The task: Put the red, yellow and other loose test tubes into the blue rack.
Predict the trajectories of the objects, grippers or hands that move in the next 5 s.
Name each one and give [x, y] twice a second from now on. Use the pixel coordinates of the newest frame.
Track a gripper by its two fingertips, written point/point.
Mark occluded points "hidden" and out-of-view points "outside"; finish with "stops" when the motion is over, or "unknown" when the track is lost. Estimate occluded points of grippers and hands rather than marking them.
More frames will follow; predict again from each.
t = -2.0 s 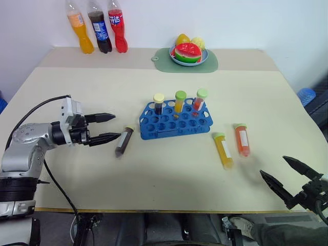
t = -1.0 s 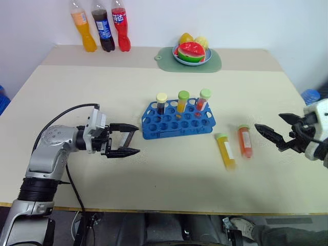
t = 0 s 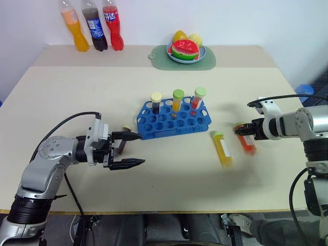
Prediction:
red test tube with green cap: [245, 139] [231, 110] [206, 105] [201, 106] stops
left gripper: [143, 136]/[146, 160] [142, 131]/[146, 153] [139, 126]/[144, 147] [138, 124]/[144, 146] [139, 122]/[145, 145] [139, 121]/[146, 143] [145, 122]/[151, 144] [145, 124]/[151, 145] stops
right gripper: [235, 132]/[238, 128] [221, 104]/[233, 98] [197, 98]/[210, 93] [193, 97]/[206, 94] [195, 99]/[208, 96] [187, 106]/[208, 98] [194, 108]/[215, 97] [196, 104]/[210, 98] [196, 104]/[208, 97] [197, 106]/[208, 99] [197, 105]/[208, 100]

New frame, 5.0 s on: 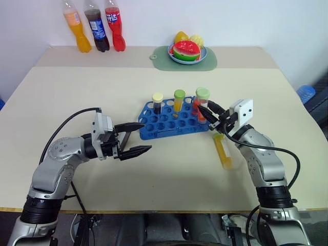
red test tube with green cap: [202, 107] [211, 111] [213, 116] [212, 116] [212, 116] [214, 116] [213, 116] stops
yellow test tube with green cap: [222, 150] [222, 150] [222, 150] [222, 150] [223, 150] [225, 153] [193, 118] [186, 111] [186, 112] [190, 120] [189, 120]
left gripper: [145, 125]/[152, 146] [146, 125]/[153, 146] [149, 124]/[155, 146] [156, 125]/[161, 147] [155, 129]/[160, 151] [154, 129]/[159, 151] [152, 128]/[158, 149] [145, 127]/[152, 148] [142, 125]/[149, 146] [137, 117]/[147, 133] [110, 119]/[127, 124]
right gripper: [197, 105]/[208, 100] [206, 110]/[216, 107] [208, 117]/[225, 108] [211, 136]/[225, 130] [214, 142]/[218, 140] [213, 148]/[220, 143] [183, 113]/[194, 107] [178, 105]/[190, 100] [178, 106]/[190, 103] [180, 120]/[197, 107] [205, 153]/[216, 135]

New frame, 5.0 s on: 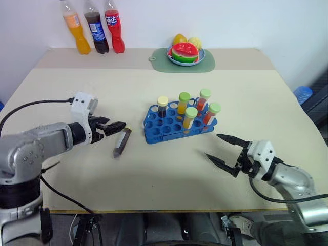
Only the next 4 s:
red test tube with green cap: [211, 116] [212, 116] [212, 116] [213, 116] [215, 117] stops
yellow test tube with green cap: [189, 120] [189, 120] [190, 120] [191, 121] [193, 121] stops
dark test tube with cream cap: [122, 141] [122, 141] [122, 141] [129, 138] [149, 128] [170, 118] [179, 117] [173, 124] [173, 124]
blue test tube rack: [180, 121] [180, 121] [180, 121] [181, 121] [183, 121] stops
left gripper: [110, 119]/[127, 124] [117, 124]/[128, 129] [124, 129]/[129, 133] [135, 127]/[136, 133] [152, 117]/[156, 125] [169, 108]/[177, 117] [177, 109]/[186, 117] [173, 110]/[182, 128] [127, 124]/[138, 139]
right gripper: [205, 153]/[216, 135] [202, 159]/[211, 138] [199, 164]/[206, 141] [199, 165]/[207, 142] [203, 161]/[213, 140] [206, 157]/[219, 138] [207, 155]/[221, 137] [210, 151]/[226, 134] [239, 156]/[258, 144]

